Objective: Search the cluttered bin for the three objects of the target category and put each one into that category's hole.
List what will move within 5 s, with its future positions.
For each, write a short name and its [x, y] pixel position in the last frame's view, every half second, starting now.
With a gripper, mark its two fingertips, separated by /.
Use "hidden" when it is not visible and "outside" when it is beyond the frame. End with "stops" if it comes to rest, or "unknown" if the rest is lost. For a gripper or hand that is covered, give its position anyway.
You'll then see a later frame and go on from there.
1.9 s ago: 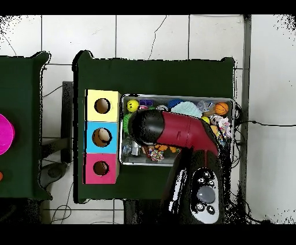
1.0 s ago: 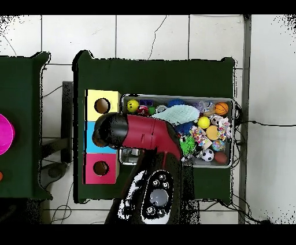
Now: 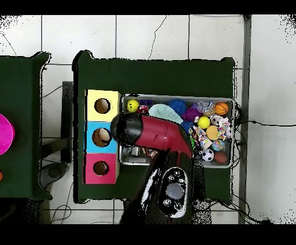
mint green cloth: [165, 119] [169, 119] [184, 121] [186, 121] [186, 121] [192, 121] [201, 124] [206, 125] [203, 126] stops
cream cloth: hidden [164, 128] [183, 131] [185, 131] [187, 131] [197, 135] [210, 138] [215, 139] [210, 141] [205, 141] [204, 142]
gripper: [146, 128]/[146, 128] [186, 131]/[186, 131] [206, 136]/[206, 136] [204, 132]/[204, 132] [203, 131]/[203, 131] [217, 135]/[217, 135] [231, 141]/[231, 141] [234, 139]/[234, 139] [222, 139]/[222, 139] [216, 142]/[216, 142] [210, 139]/[219, 144]

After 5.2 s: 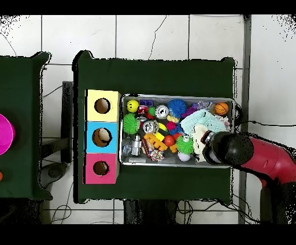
gripper: [210, 138]/[218, 144] [203, 136]/[212, 142] [179, 133]/[188, 137] [174, 132]/[182, 135] [175, 129]/[183, 133] [177, 126]/[185, 129] [177, 124]/[184, 127] [176, 122]/[183, 126] [175, 122]/[182, 125] [178, 122]/[178, 122] [178, 121]/[178, 121]

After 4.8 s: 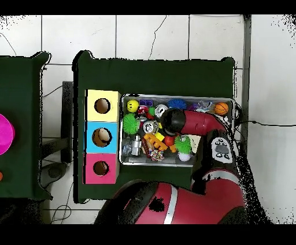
gripper: [178, 122]/[178, 122] [178, 121]/[178, 121] [177, 122]/[177, 122] [176, 123]/[176, 123] [175, 122]/[175, 122] [173, 123]/[173, 123] [171, 129]/[171, 129] [168, 136]/[168, 136] [164, 139]/[164, 139] stops

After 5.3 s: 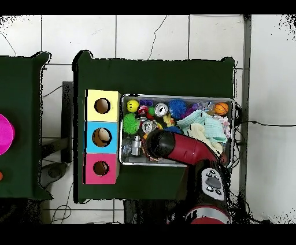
blue spiky ball: [172, 135] [174, 135] [175, 132] [175, 130] stops
gripper: [167, 140]/[167, 140] [169, 138]/[169, 138] [165, 135]/[173, 140] [165, 134]/[172, 139] [166, 128]/[173, 133] [171, 113]/[178, 118] [174, 109]/[181, 114] [175, 108]/[182, 112] [174, 112]/[181, 116] stops

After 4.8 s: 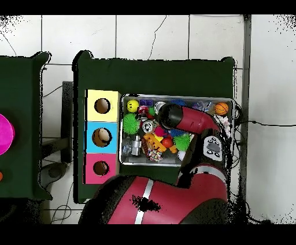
gripper: [173, 113]/[180, 117] [174, 112]/[180, 117] [172, 113]/[179, 117] [170, 112]/[177, 117] [170, 113]/[174, 116] [171, 114]/[171, 114] [171, 114]/[171, 114] [169, 117]/[169, 117] [169, 119]/[169, 119] [169, 119]/[169, 119] [173, 123]/[173, 123]

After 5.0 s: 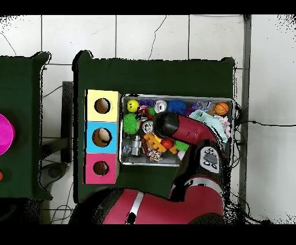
gripper: [173, 123]/[173, 123] [188, 130]/[188, 130] [187, 130]/[187, 130] [183, 127]/[183, 127] [183, 126]/[184, 127] [183, 126]/[184, 127] [183, 126]/[184, 127] [183, 124]/[186, 126] [185, 122]/[190, 125] [179, 121]/[187, 125] [168, 122]/[176, 126]

